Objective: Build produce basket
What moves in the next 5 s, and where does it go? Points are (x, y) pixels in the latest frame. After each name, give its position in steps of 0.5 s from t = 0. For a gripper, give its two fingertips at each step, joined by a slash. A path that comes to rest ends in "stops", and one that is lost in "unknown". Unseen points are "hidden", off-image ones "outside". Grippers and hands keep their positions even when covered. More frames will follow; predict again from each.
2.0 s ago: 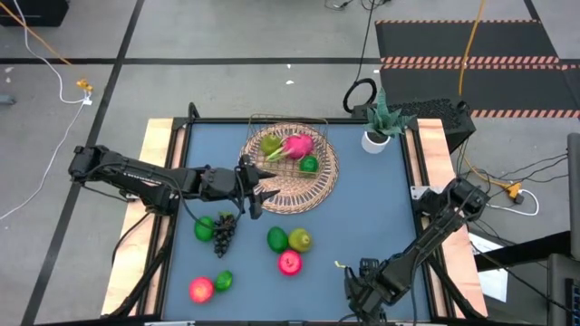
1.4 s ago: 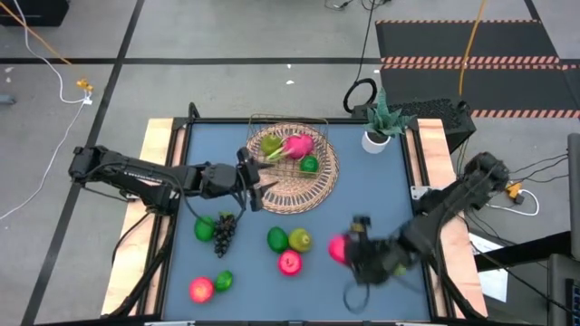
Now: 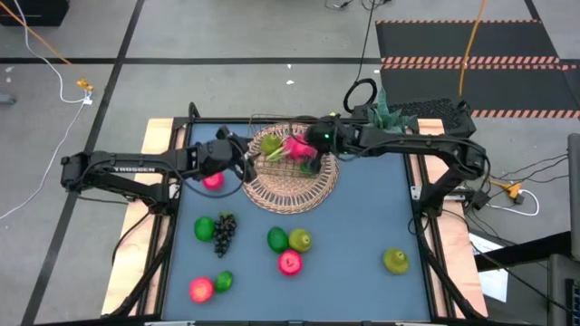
pink-red round fruit: (294, 148) (287, 162) stops
yellow-green pear: (395, 261) (395, 261) (395, 261) (395, 261) (395, 261) (395, 261) hidden hidden (366, 244) (350, 233) (323, 215)
robot's left gripper: (254, 140)/(262, 152) (255, 145)/(263, 158) (264, 152)/(270, 165) (272, 161)/(277, 174) (272, 167)/(276, 181) stops
robot's right gripper: (297, 155)/(305, 135) (291, 182)/(298, 157) (328, 216)/(343, 197) (363, 220)/(381, 204) (377, 249)/(393, 230) (377, 244)/(393, 229) (395, 253)/(405, 244) (402, 253)/(406, 250) (392, 250)/(393, 249) (353, 219)/(353, 219) (336, 210)/(336, 210)

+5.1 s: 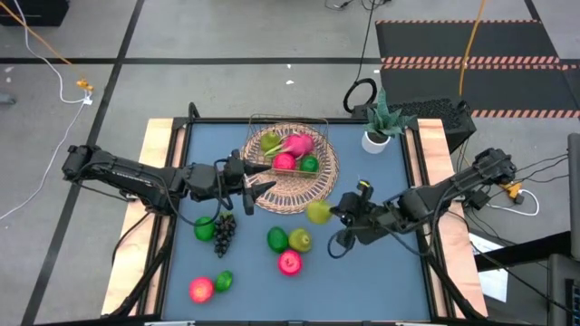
yellow-green pear: (318, 211) (306, 207) (293, 198) (277, 162) (275, 138) (289, 145) (296, 155) (299, 158) stops
robot's left gripper: (272, 167)/(277, 182) (272, 167)/(277, 182) (272, 167)/(277, 182) (272, 167)/(276, 182) (271, 168)/(275, 184) (270, 167)/(275, 181) (267, 169)/(273, 183) (273, 176)/(278, 190) (228, 167)/(238, 176) (205, 162)/(225, 170) (204, 172)/(221, 178)
robot's right gripper: (331, 208)/(331, 208) (318, 196)/(318, 196) (306, 191)/(306, 191) (290, 159)/(290, 159) (290, 134)/(290, 134) (297, 141)/(298, 140) (303, 157)/(307, 148) (323, 212)/(323, 202) (323, 227)/(322, 215) (319, 229)/(318, 218) (320, 232)/(319, 221)

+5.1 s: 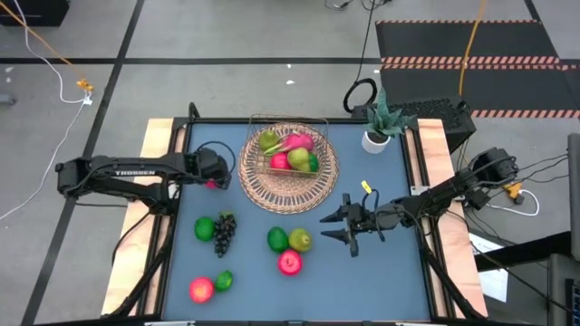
pink-red round fruit: (212, 177) (225, 171) (241, 154) (256, 135) (262, 139) (268, 142) (268, 146) (267, 149) stops
robot's left gripper: (206, 173)/(222, 179) (211, 175)/(225, 181) (235, 144)/(246, 154) (263, 127)/(274, 140) (263, 132)/(275, 145) (263, 132)/(276, 145) (267, 135)/(280, 149) (277, 158)/(286, 173) (277, 193)/(285, 213) (276, 205)/(285, 225) (279, 215)/(288, 234)
robot's right gripper: (320, 232)/(319, 221) (320, 232)/(319, 221) (320, 230)/(319, 219) (320, 230)/(319, 219) (320, 230)/(319, 220) (320, 230)/(319, 220) (320, 231)/(319, 220) (324, 245)/(321, 234) (326, 258)/(323, 246) (309, 269)/(306, 257) (309, 267)/(306, 252)

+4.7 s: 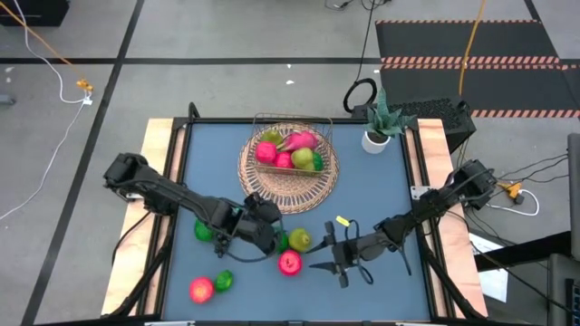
dark green avocado: (277, 239) (277, 239) (278, 239) (279, 239) hidden hidden hidden hidden (284, 139) stops
robot's left gripper: (277, 211)/(286, 231) (279, 217)/(288, 237) (279, 221)/(285, 242) (279, 231)/(282, 253) (282, 229)/(283, 249) (279, 230)/(284, 247) (271, 208)/(277, 226) (283, 123)/(295, 140) (283, 122)/(296, 135) (266, 138)/(279, 154) (250, 194)/(258, 211)
robot's right gripper: (308, 266)/(305, 254) (312, 264)/(308, 244) (306, 257)/(304, 234) (303, 257)/(301, 234) (304, 261)/(301, 237) (304, 260)/(301, 237) (303, 260)/(301, 236) (301, 255)/(300, 231) (302, 256)/(300, 232) (302, 256)/(301, 233) (293, 248)/(293, 225)

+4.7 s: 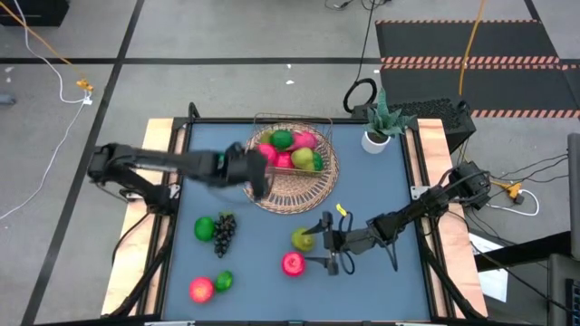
bunch of dark grapes: (224, 234) (226, 234) (228, 234) (235, 234) (246, 233) (268, 230) (284, 225) (299, 181) (314, 139) stops
robot's left gripper: (258, 159)/(270, 176) (240, 206)/(248, 220) (221, 216)/(229, 225) (230, 219)/(230, 220) (241, 222)/(242, 224) (273, 217)/(273, 220) (280, 217)/(281, 220) (256, 203)/(263, 217) (254, 202)/(263, 219) (253, 206)/(261, 224) (245, 209)/(254, 225)
robot's right gripper: (302, 258)/(301, 235) (284, 238)/(286, 216) (285, 243)/(286, 220) (286, 243)/(287, 221) (277, 238)/(280, 216) (269, 238)/(270, 218) (268, 236)/(267, 228) (290, 180)/(291, 176) (305, 143)/(307, 139) (307, 151)/(313, 139) (310, 150)/(318, 135)

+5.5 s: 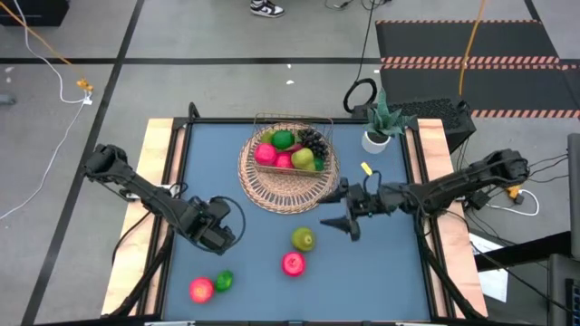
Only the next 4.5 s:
bright green lime: hidden hidden hidden hidden hidden (275, 223) (285, 223) (292, 208) (305, 167) (315, 134)
robot's left gripper: (213, 214)/(226, 228) (199, 220)/(213, 233) (198, 220)/(212, 231) (200, 215)/(212, 224) (233, 202)/(245, 214) (281, 216)/(284, 237) (290, 214)/(293, 234) (289, 209)/(293, 234) (276, 203)/(283, 227) (273, 205)/(280, 226)
robot's right gripper: (319, 219)/(316, 200) (322, 228)/(317, 208) (321, 226)/(317, 207) (321, 227)/(317, 207) (309, 211)/(311, 195) (299, 227)/(295, 209) (287, 231)/(285, 212) (286, 223)/(285, 211) (301, 170)/(308, 156) (309, 140)/(319, 128)

